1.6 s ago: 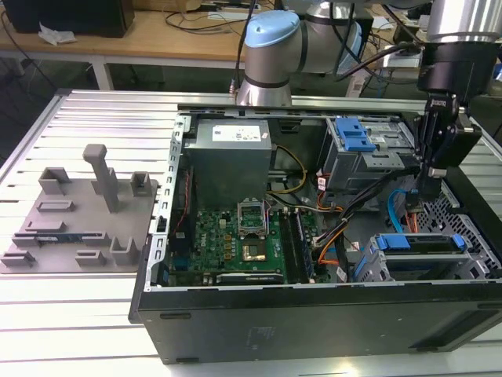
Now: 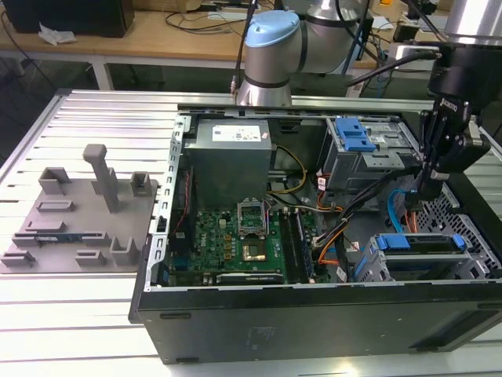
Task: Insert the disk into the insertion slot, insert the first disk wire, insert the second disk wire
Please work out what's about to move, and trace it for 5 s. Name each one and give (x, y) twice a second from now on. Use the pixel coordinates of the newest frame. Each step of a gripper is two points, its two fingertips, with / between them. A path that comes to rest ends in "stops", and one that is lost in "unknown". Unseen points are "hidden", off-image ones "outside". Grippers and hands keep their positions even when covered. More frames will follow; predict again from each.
black SATA power connector with orange and red wires: (413, 207) (414, 207) (414, 207) (414, 207) (415, 207) (418, 210) (424, 214) (426, 215) stops
gripper: (429, 189)/(431, 192) (431, 193)/(433, 195) (431, 193)/(433, 196) (432, 196)/(434, 198) (433, 197)/(435, 200) (435, 201)/(437, 204) (440, 211)/(442, 214) (441, 210)/(443, 213) stops

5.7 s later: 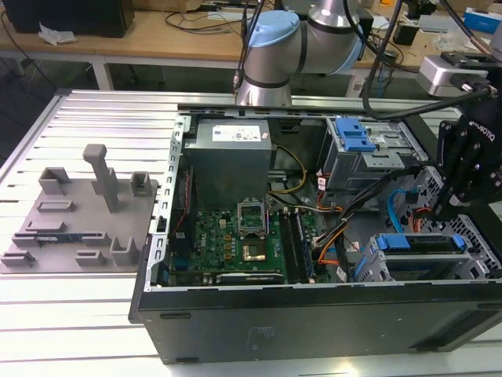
gripper: (444, 209)/(446, 213) (447, 213)/(449, 217) (449, 215)/(452, 219) stops

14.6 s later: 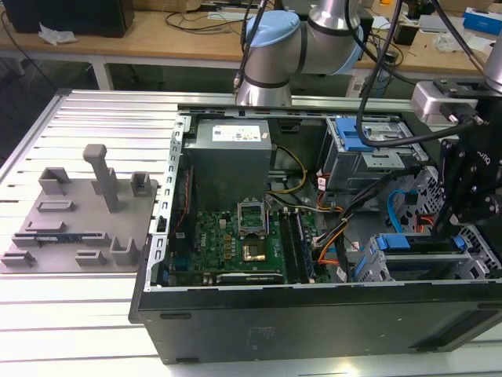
black SATA power connector with orange and red wires: (434, 229) (434, 231) (433, 231) (433, 232) (434, 228) (434, 224) (434, 221) (432, 219) (433, 221) stops
gripper: (446, 226)/(448, 229) (445, 227)/(447, 231) (444, 229)/(446, 232) (444, 230)/(446, 234) (449, 222)/(451, 226) (450, 216)/(452, 220) (446, 214)/(449, 218) (445, 212)/(447, 216) (445, 214)/(448, 218) (446, 217)/(448, 220) (446, 219)/(449, 223)

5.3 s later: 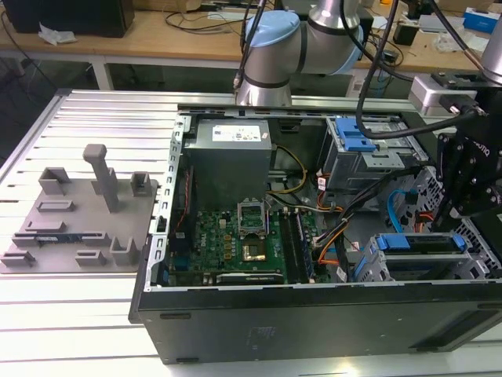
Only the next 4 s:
gripper: (446, 220)/(448, 223) (446, 221)/(448, 224) (446, 221)/(448, 225) (446, 223)/(448, 226) (445, 224)/(447, 228) (445, 225)/(447, 229) (444, 227)/(446, 231) (443, 229)/(446, 233) (442, 231)/(445, 235)

